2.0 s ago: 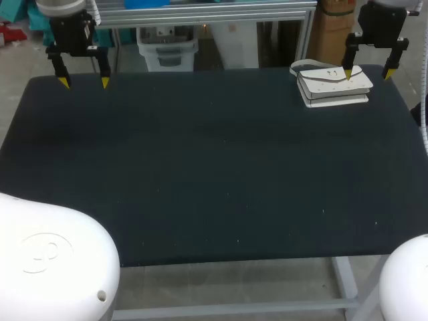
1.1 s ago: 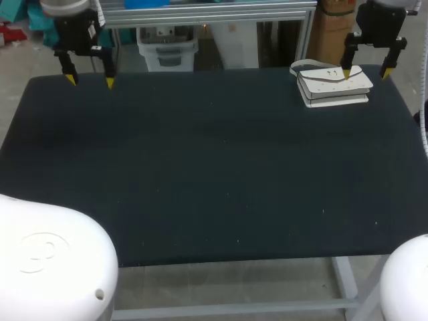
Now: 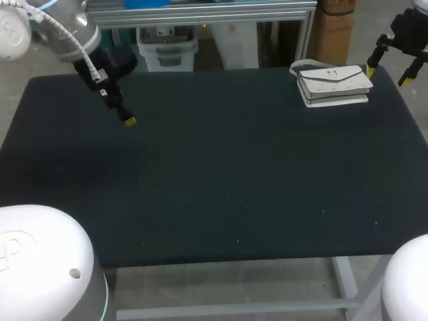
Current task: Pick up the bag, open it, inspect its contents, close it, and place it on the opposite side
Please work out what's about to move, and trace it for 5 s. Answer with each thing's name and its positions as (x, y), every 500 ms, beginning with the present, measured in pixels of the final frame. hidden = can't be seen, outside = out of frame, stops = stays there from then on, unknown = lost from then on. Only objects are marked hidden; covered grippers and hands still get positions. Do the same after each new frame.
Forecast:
white handbag: (333, 86) (333, 86) (333, 86) (333, 86) (333, 86) (333, 86) (332, 85) (329, 85) (320, 91) (310, 103) (308, 106)
robot's left gripper: (125, 108) (136, 111) (145, 112) (158, 114) stops
robot's right gripper: (388, 79) (387, 81) (384, 83) (382, 85) (381, 83) (373, 78) (366, 75) (362, 76) (355, 83) (343, 94) (344, 99)

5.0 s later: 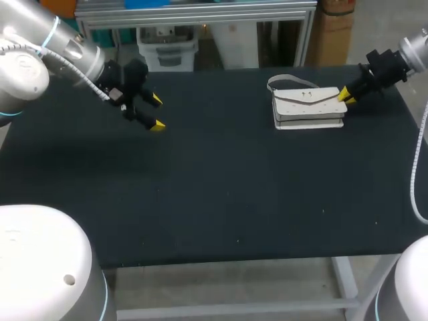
white handbag: (308, 106) (306, 108) (306, 108) (302, 109) (297, 112) (284, 119) (266, 134) (247, 146) (233, 150) (225, 152) (225, 153)
robot's right gripper: (344, 99) (341, 104) (342, 103) (334, 106) (329, 109) (317, 113) (299, 124) (281, 140) (267, 145) (259, 148) (259, 149)

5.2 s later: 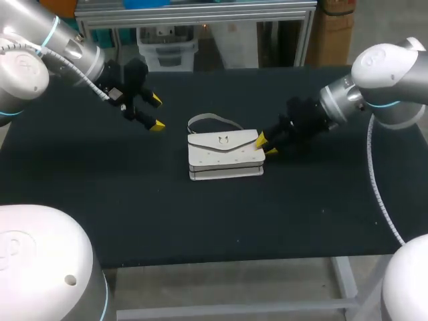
robot's left gripper: (158, 113) (158, 113) (161, 115) (168, 110) (175, 114) (178, 117) (181, 116) (187, 118) (186, 124) stops
robot's right gripper: (265, 147) (277, 135) (282, 131) (285, 134) (279, 139) (272, 152) (276, 158) (261, 162) (258, 160) (254, 155) (251, 152)

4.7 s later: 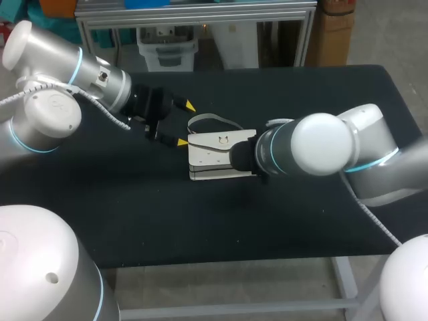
robot's left gripper: (187, 125) (187, 126) (188, 126) (188, 126) (190, 125) (194, 127) (198, 135) (201, 141) (203, 141) stops
robot's right gripper: (252, 154) (250, 152) (248, 151) (250, 150) (252, 149) (249, 153) (245, 158) stops

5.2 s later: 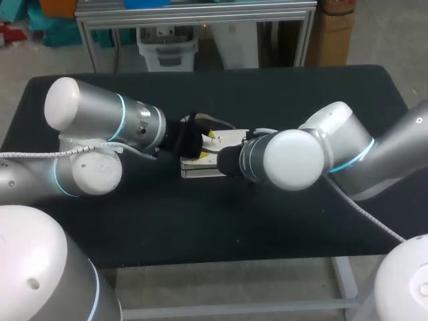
white handbag: (217, 152) (218, 150) (216, 150) (215, 152) (215, 152) (215, 152) (215, 152) (215, 152) (215, 152) (214, 147) (212, 140)
robot's left gripper: (208, 143) (210, 140) (207, 129) (200, 127) (200, 133) (202, 135) (206, 131) (207, 131) (205, 129) (205, 119) (204, 108)

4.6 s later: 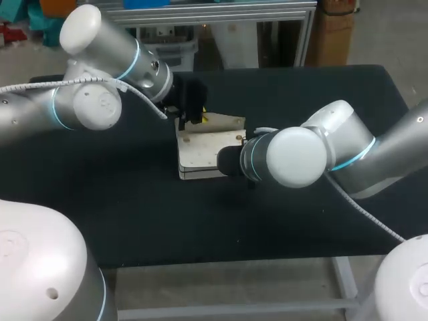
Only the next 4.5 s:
white handbag: (213, 146) (212, 138) (211, 131) (212, 121) (213, 126) (214, 128) (214, 129) (212, 129) (209, 130) (208, 130)
robot's left gripper: (204, 117) (203, 106) (202, 95) (204, 82) (205, 89) (202, 90) (204, 90) (203, 91) (202, 92) (199, 92)
robot's right gripper: (242, 159) (240, 154) (246, 142) (247, 127) (246, 120) (241, 110) (234, 107) (230, 117) (229, 124) (227, 128)

